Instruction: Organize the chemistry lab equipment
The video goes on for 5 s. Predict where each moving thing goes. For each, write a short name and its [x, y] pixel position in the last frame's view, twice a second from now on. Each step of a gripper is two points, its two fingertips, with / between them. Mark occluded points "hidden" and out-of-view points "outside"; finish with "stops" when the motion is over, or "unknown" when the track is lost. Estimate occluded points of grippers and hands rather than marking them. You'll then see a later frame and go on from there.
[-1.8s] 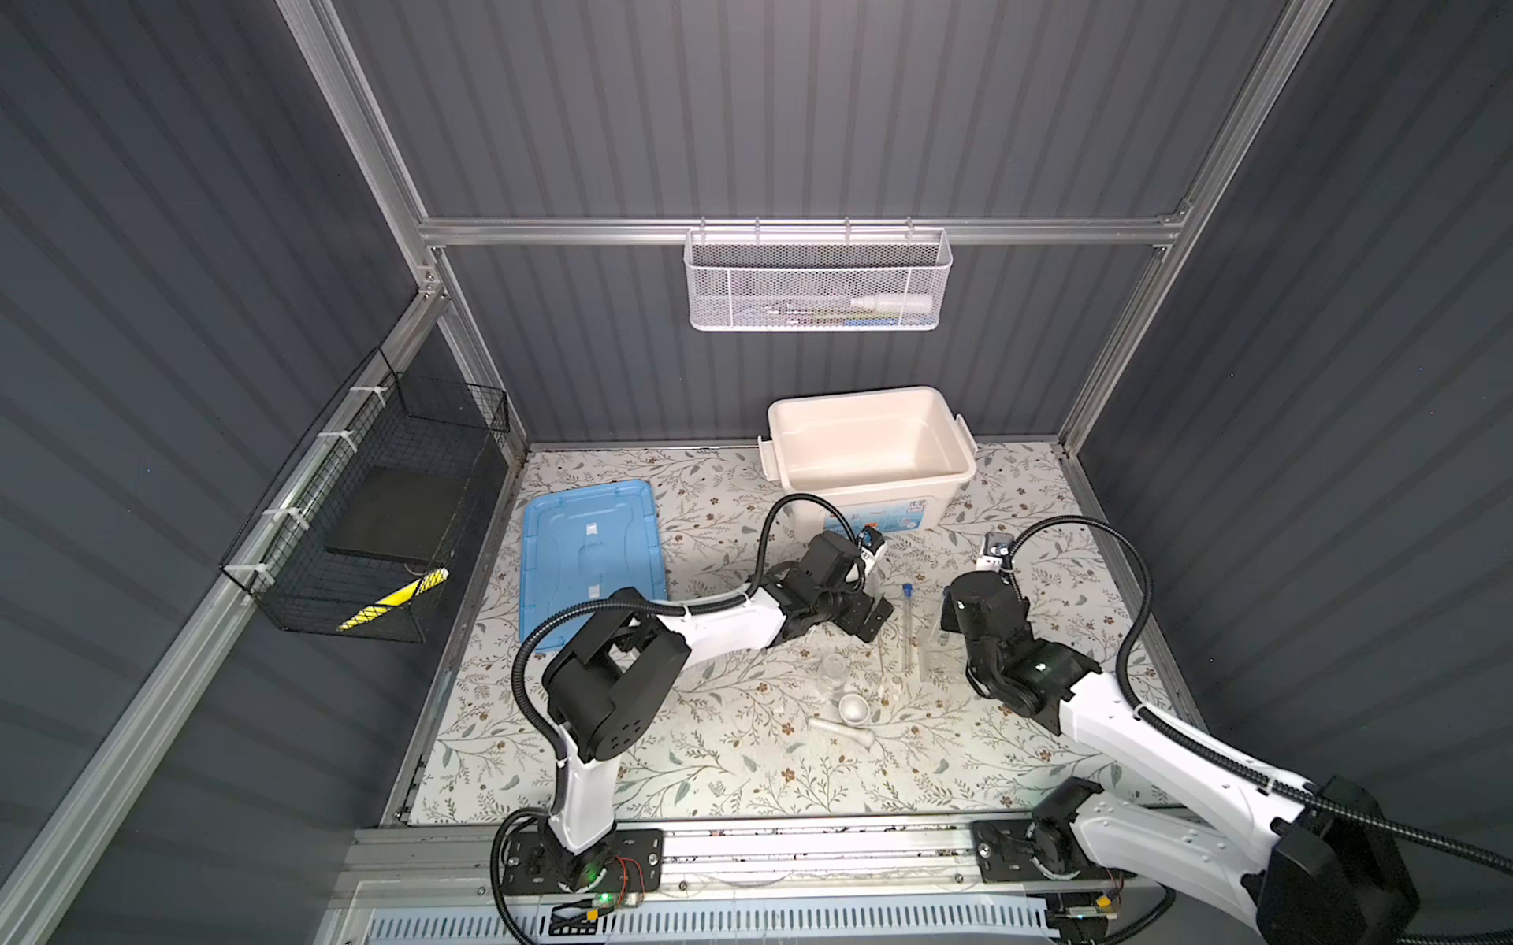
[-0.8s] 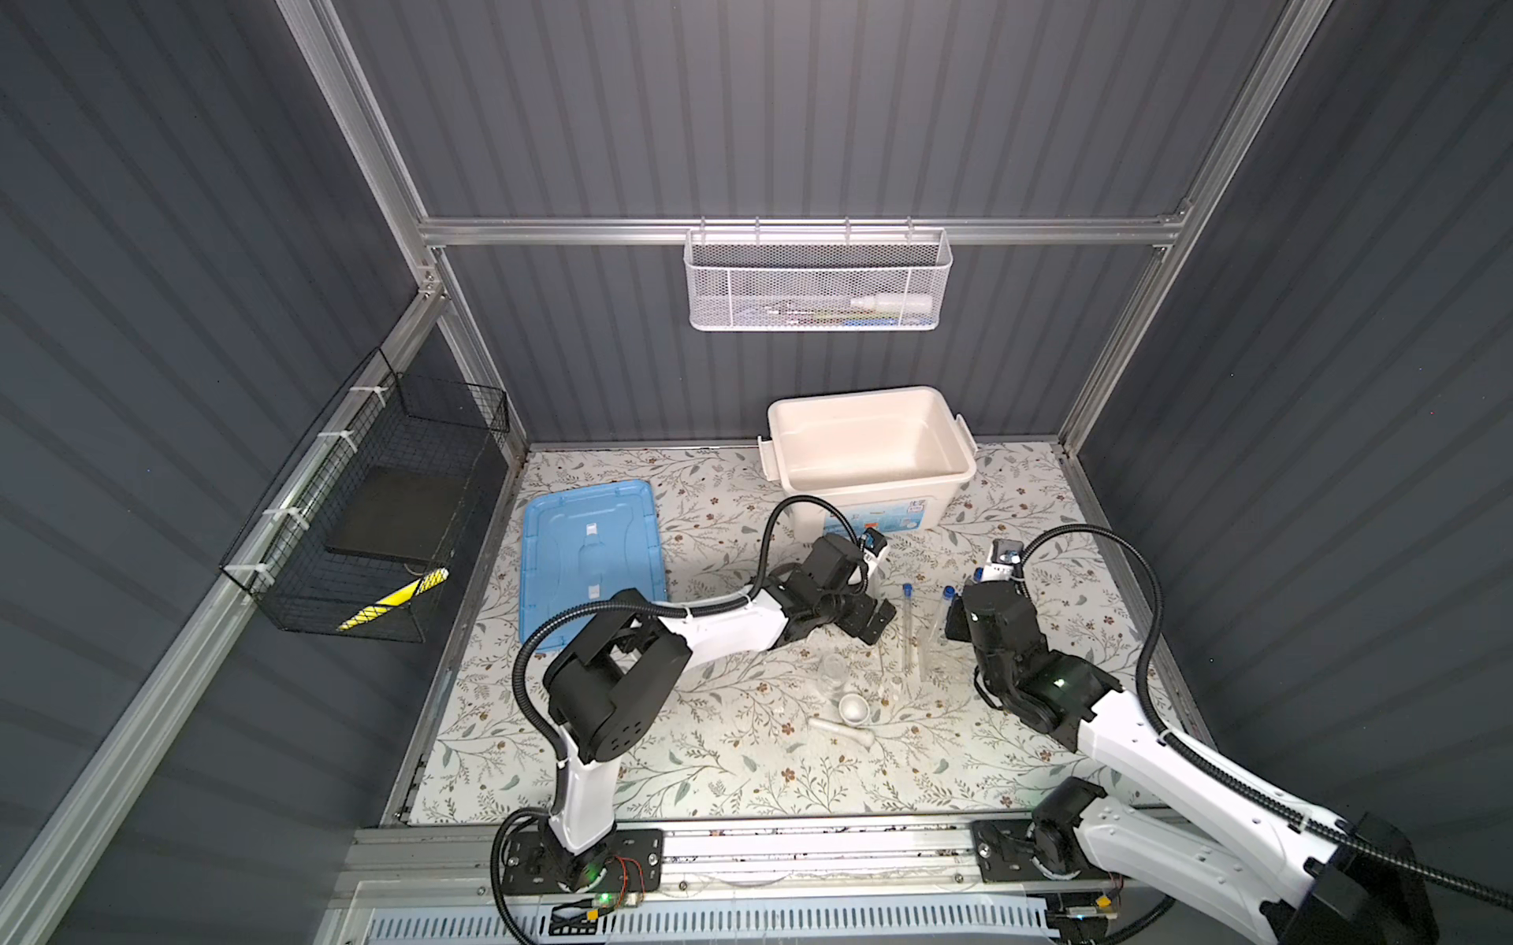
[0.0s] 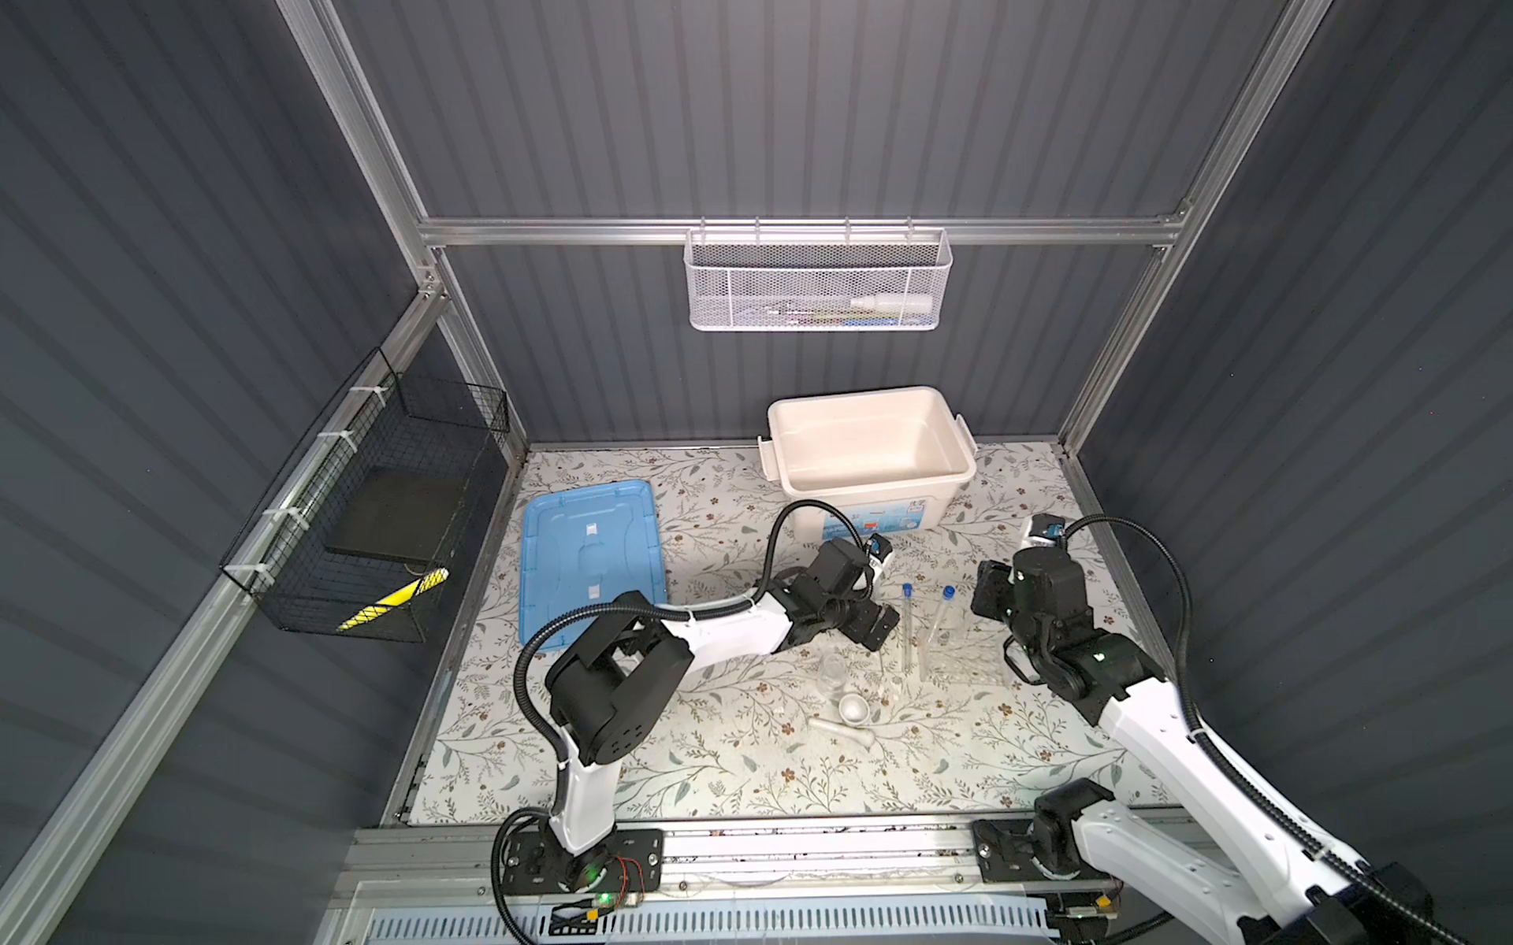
robot's left gripper: [853, 585]/[896, 619] [854, 585]/[898, 619] [853, 585]/[897, 619] [852, 584]/[896, 618] [852, 584]/[896, 618] [852, 585]/[897, 618] [860, 592]/[904, 626] [869, 604]/[909, 635] [872, 605]/[911, 634] stops

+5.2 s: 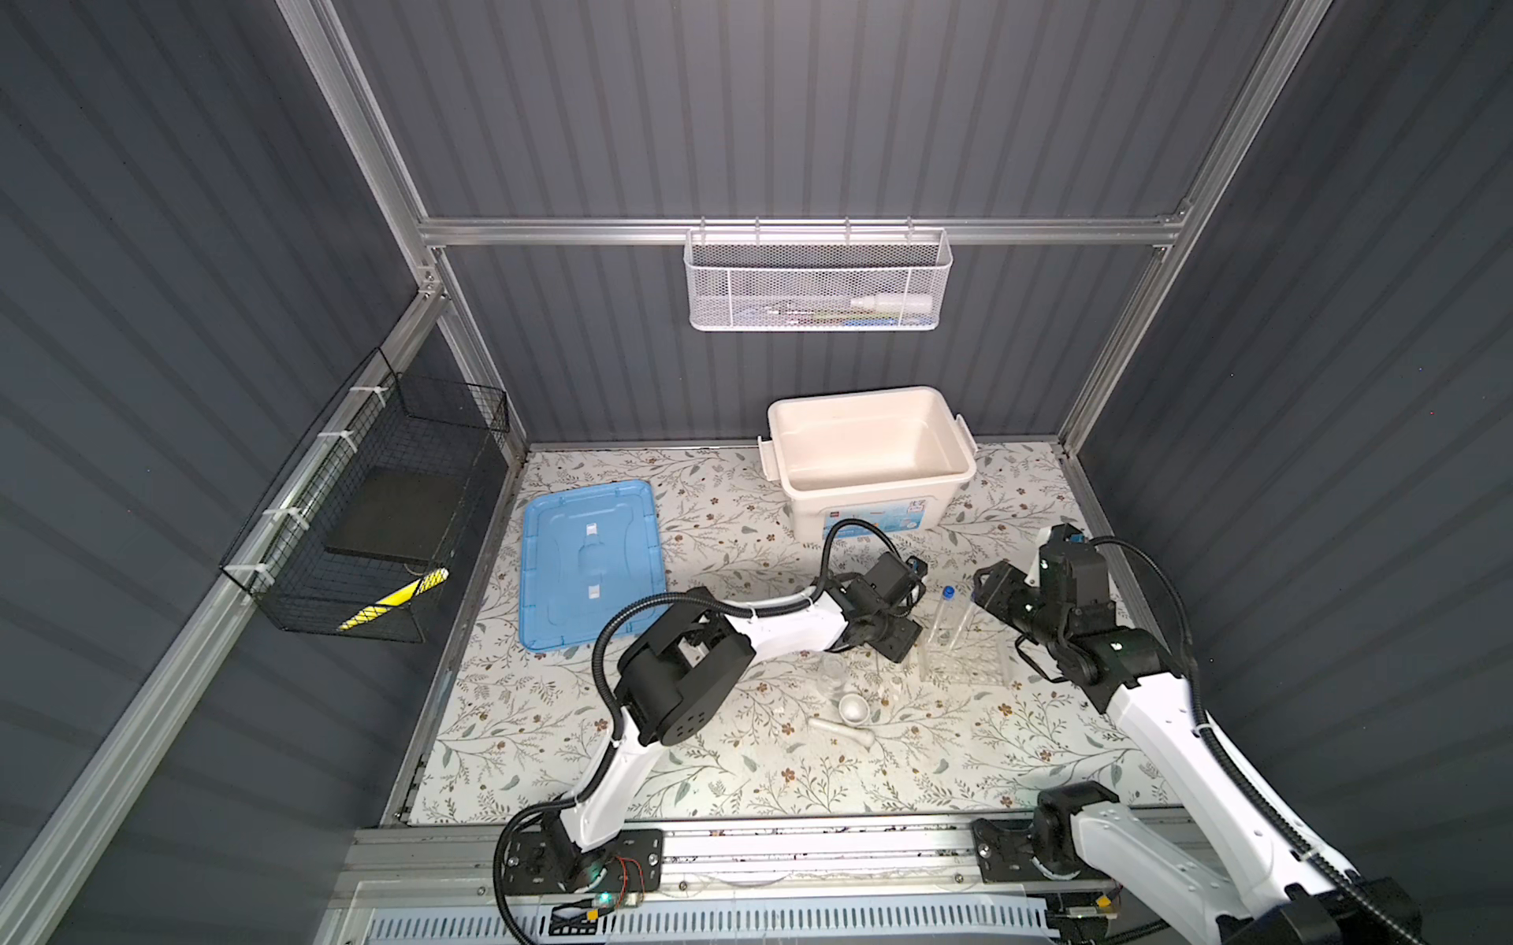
blue-capped test tube: hidden hidden hidden hidden [916, 583] [924, 562] [936, 562] [938, 564] [939, 564] [943, 560] hidden
robot's left gripper: [883, 618]/[912, 639] [885, 622]/[907, 638] [886, 626]/[893, 631] [885, 620]/[890, 624] [892, 584]/[897, 588] [903, 570]/[907, 576] [913, 572]/[917, 578] [916, 574]/[920, 580] [916, 575]/[920, 581] [909, 566]/[923, 585] [873, 537]/[916, 577]
robot's right gripper: [978, 574]/[1003, 589] [996, 573]/[1027, 594] [1000, 575]/[1038, 602] [997, 561]/[1033, 588] [986, 544]/[1006, 565] [967, 543]/[979, 562] [962, 543]/[971, 560] [962, 544]/[968, 556] [962, 546]/[966, 554] [970, 537]/[973, 541] [1017, 535]/[1022, 539]

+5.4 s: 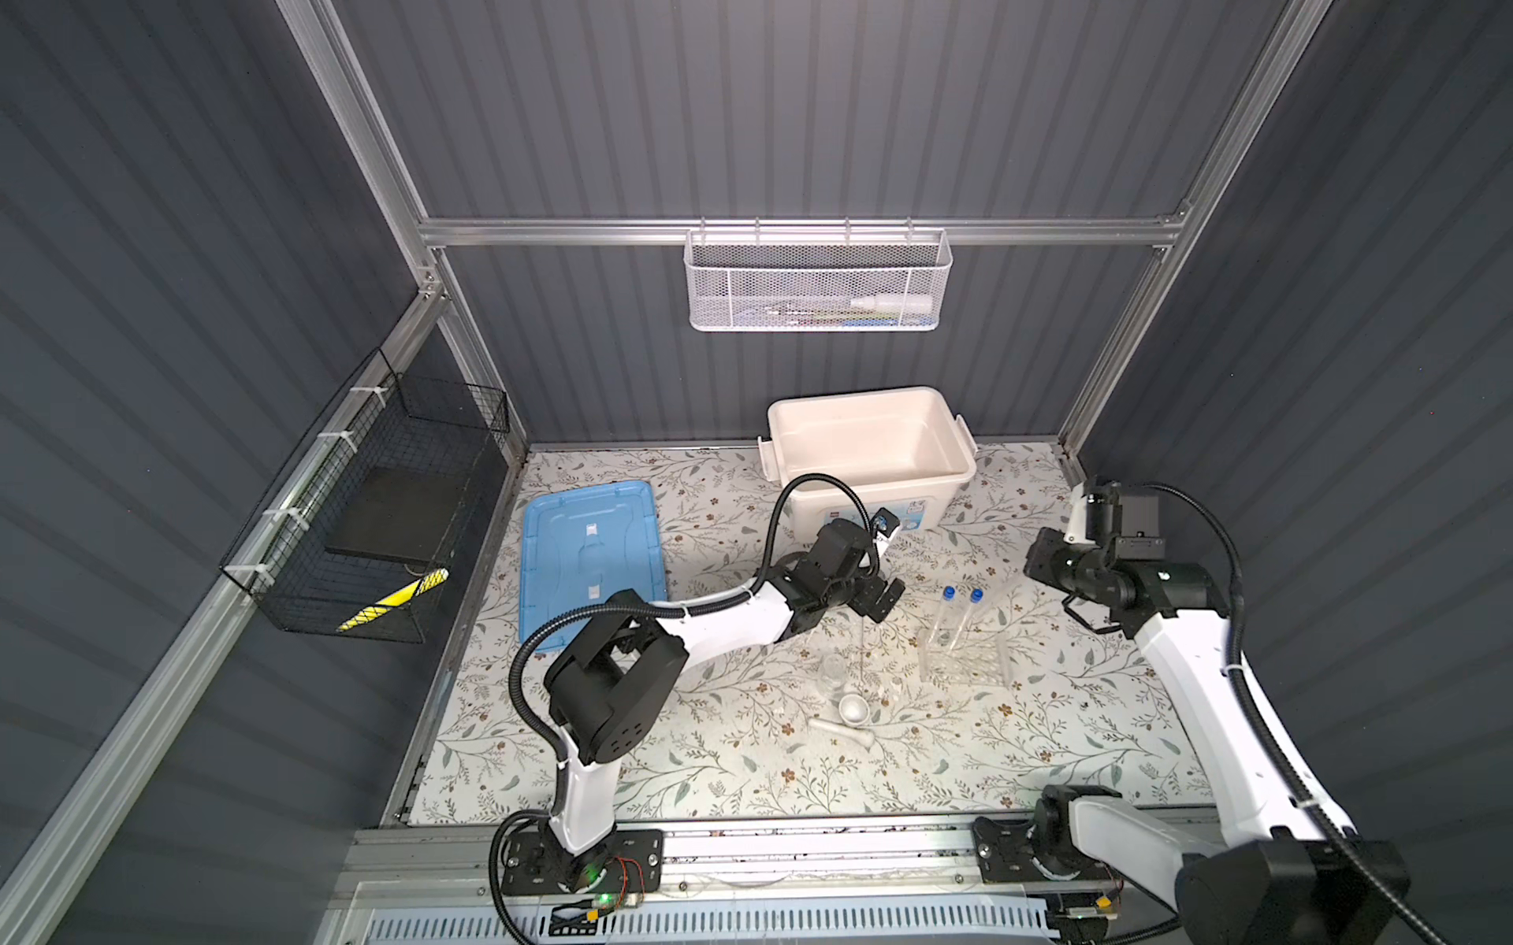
robot's right gripper: [1034, 552]/[1041, 555] [1041, 560]/[1050, 562] [1018, 574]/[1026, 576] [1015, 573]/[1024, 575] [1013, 575]/[1021, 577] [1004, 579]/[1012, 580] [1000, 581]/[1009, 583] [994, 583]/[1007, 585] [991, 583]/[1008, 586] [985, 567]/[1016, 571] [997, 530]/[1035, 541]

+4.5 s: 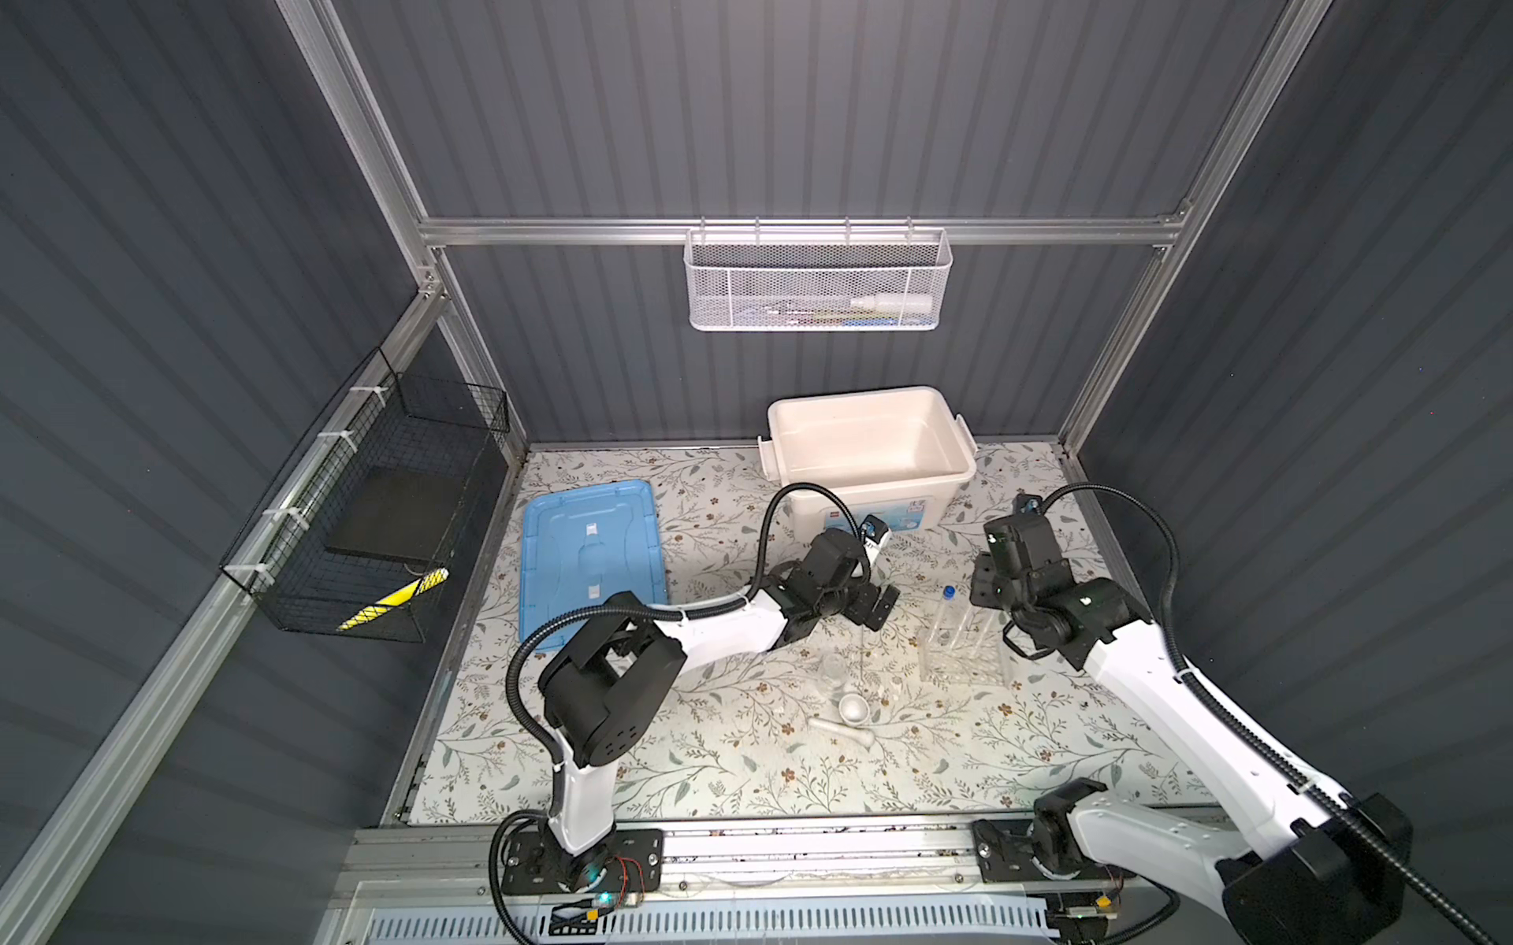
white plastic bin: [868, 461] [868, 461] [868, 461] [868, 461] [865, 461] [850, 463] [841, 472] [835, 483] [831, 494] stops
robot's left gripper: [850, 560]/[896, 592] [835, 543]/[885, 574] [778, 518]/[834, 537] [726, 513]/[784, 522] [717, 523]/[774, 531] [716, 544]/[771, 556] [708, 555]/[764, 567] [693, 574]/[750, 585] [692, 594]/[748, 606] [750, 598]/[805, 623] [800, 631]/[847, 669]
robot's right gripper: [985, 567]/[1016, 571] [997, 530]/[1035, 541] [978, 476]/[1014, 489] [958, 447]/[986, 455] [948, 457]/[969, 463] [936, 468]/[948, 470] [931, 481]/[941, 482] [929, 498]/[940, 499] [924, 504]/[935, 505] [922, 509]/[935, 509] [919, 496]/[953, 498]

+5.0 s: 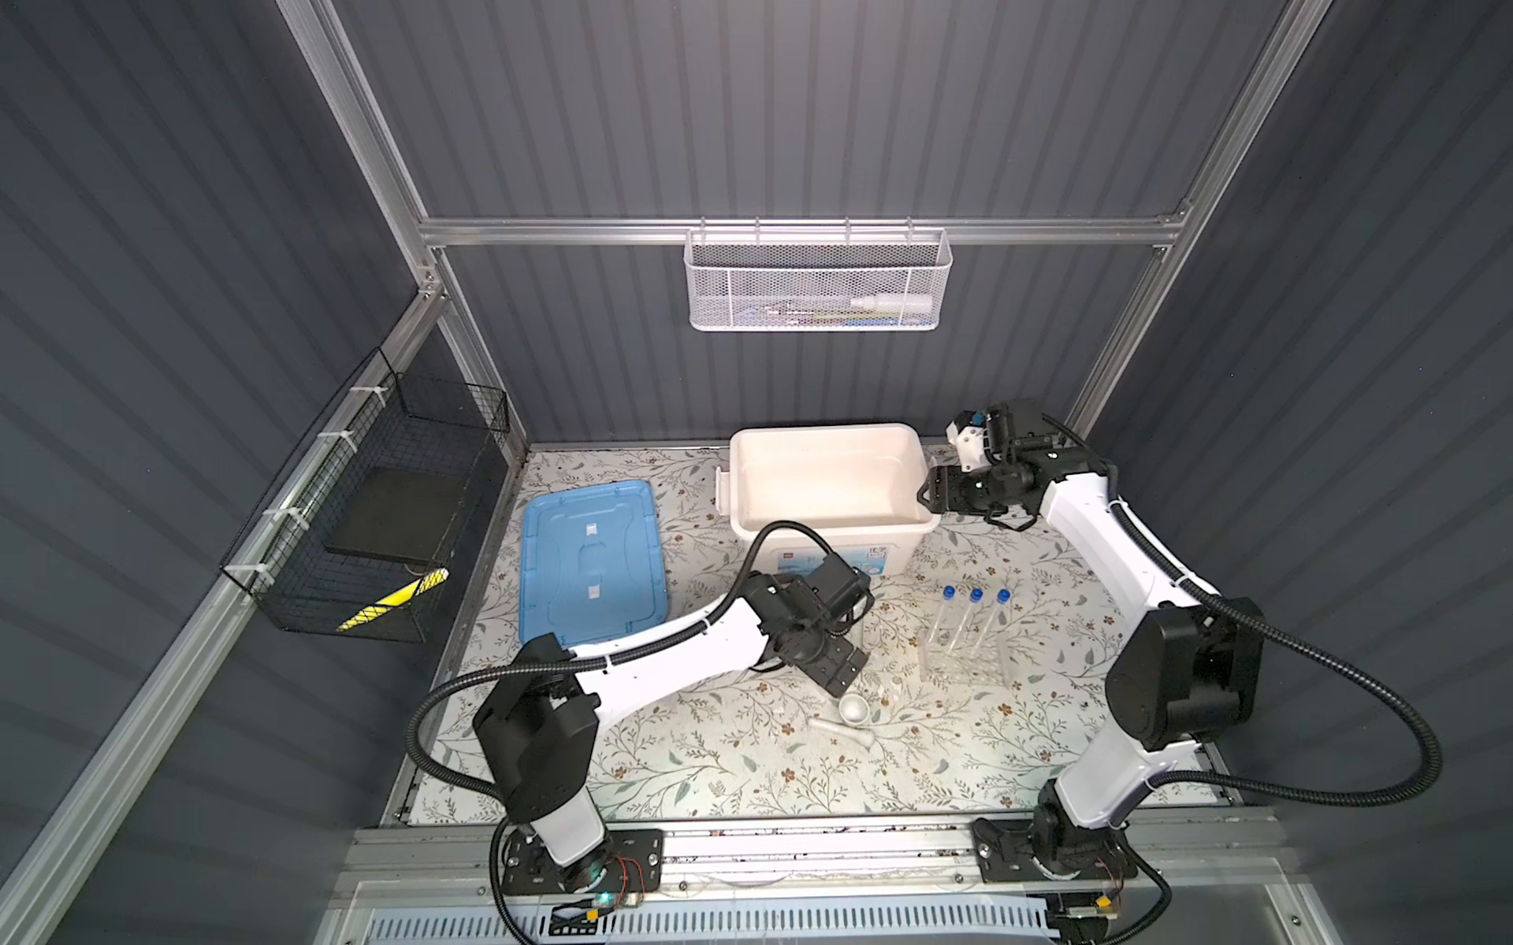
robot's left gripper: [800, 631]/[847, 669] [817, 636]/[851, 666] [819, 642]/[847, 667] [821, 649]/[846, 672] [824, 653]/[842, 670] [825, 654]/[841, 668] [825, 641]/[841, 656] [839, 600]/[854, 615] [835, 531]/[853, 545] [857, 477]/[875, 488] [865, 485]/[882, 495]

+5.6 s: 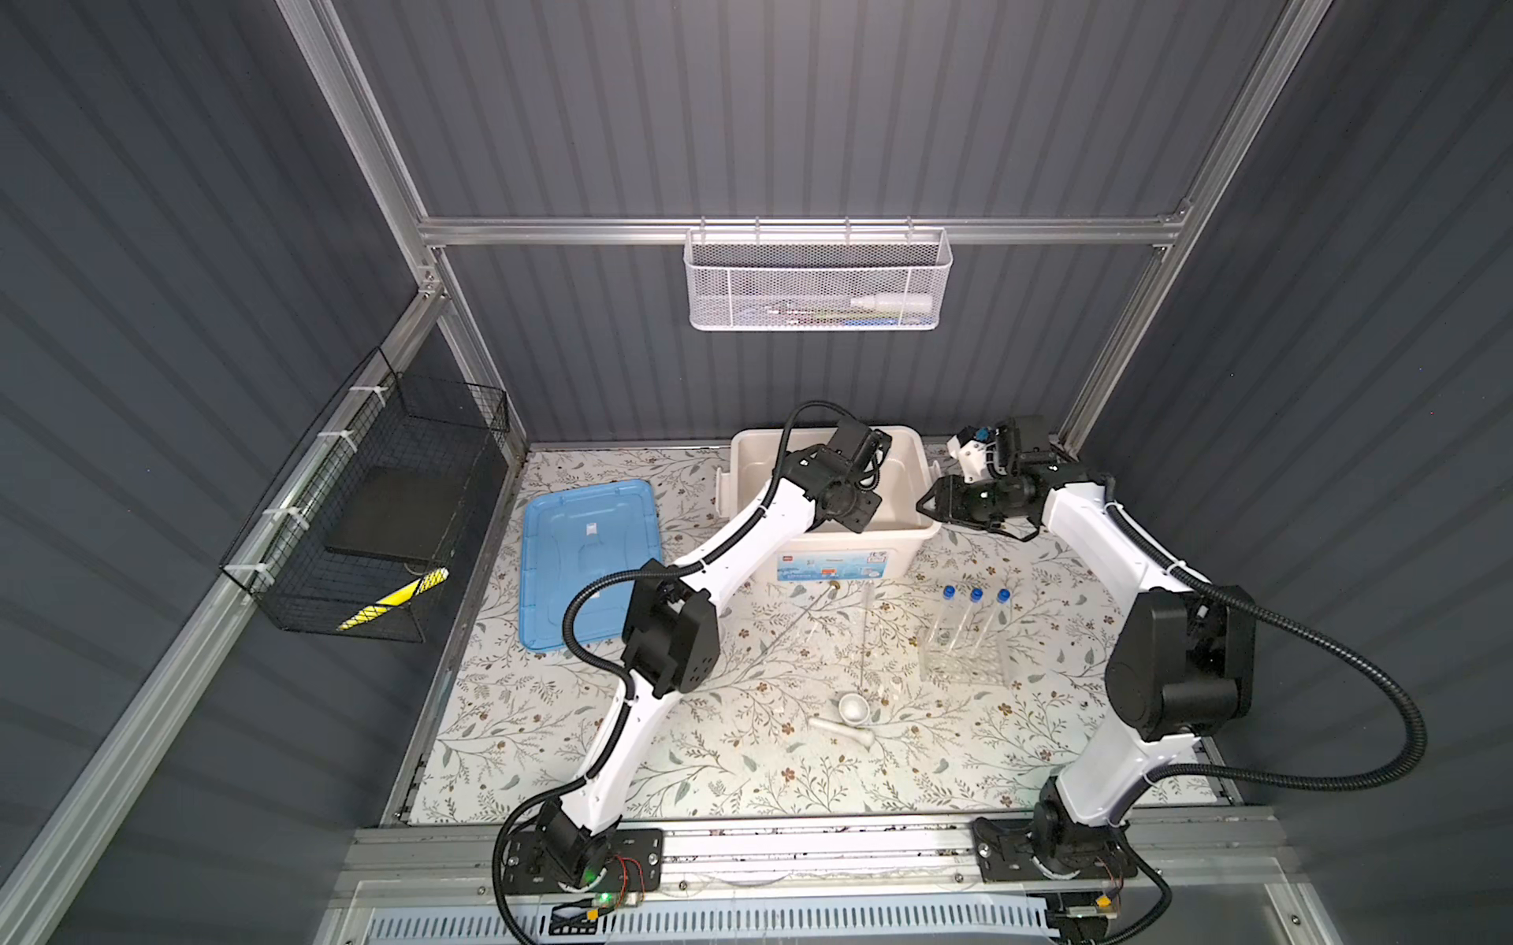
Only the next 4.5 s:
robot's left gripper: [844, 497]/[860, 507] [791, 500]/[807, 508] [769, 520]/[784, 527] [771, 526]/[787, 533] [773, 531]/[789, 539] [769, 525]/[798, 539] [766, 477]/[817, 496] [716, 458]/[777, 475] [641, 536]/[705, 540] [625, 588]/[687, 587]
robot's right gripper: [917, 507]/[937, 511] [918, 508]/[937, 512] [919, 508]/[939, 512] [918, 508]/[939, 512] [917, 507]/[940, 512] [923, 493]/[958, 497] [924, 501]/[968, 497] [874, 600]/[921, 579] [841, 700]/[889, 675] [830, 722]/[874, 700]

